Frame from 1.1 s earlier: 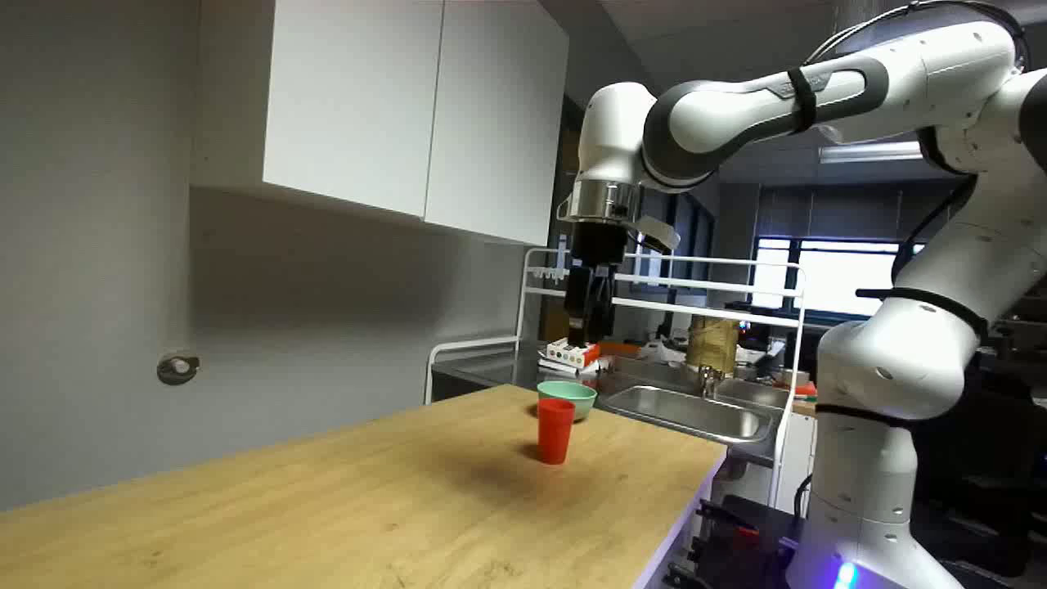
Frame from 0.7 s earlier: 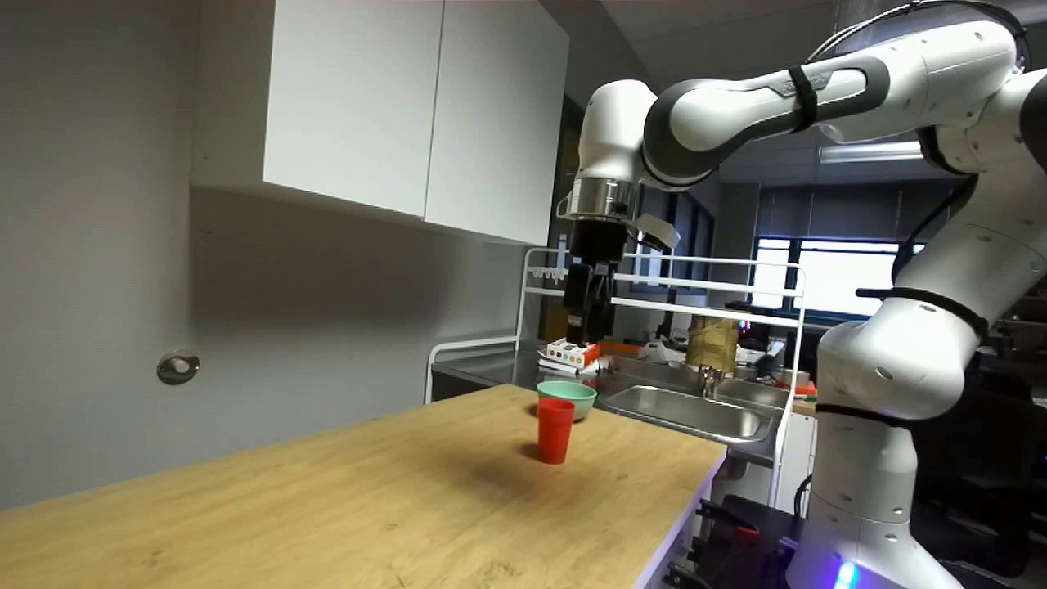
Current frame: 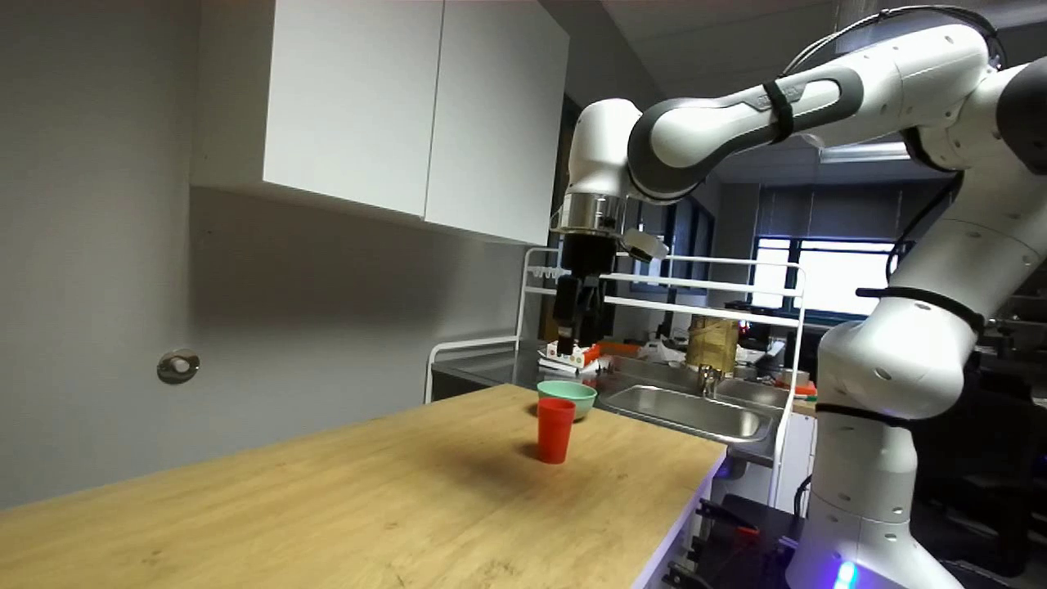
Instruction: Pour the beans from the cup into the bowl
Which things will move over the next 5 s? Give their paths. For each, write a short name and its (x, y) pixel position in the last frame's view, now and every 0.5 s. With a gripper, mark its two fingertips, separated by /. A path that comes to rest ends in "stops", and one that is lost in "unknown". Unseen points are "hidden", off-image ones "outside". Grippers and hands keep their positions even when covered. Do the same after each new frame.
red plastic cup: (555, 430) (555, 430) (555, 430) (555, 430) (550, 432) (540, 432) (533, 419) (532, 390) (532, 375) (533, 363) (533, 352)
gripper: (583, 342)/(564, 348) (564, 367)/(540, 372) (560, 391)/(534, 395) (553, 407)/(526, 411) (541, 416)/(522, 419) (531, 417)/(527, 417) (524, 403)/(523, 403) (526, 372)/(525, 372) (541, 344)/(541, 344) stops

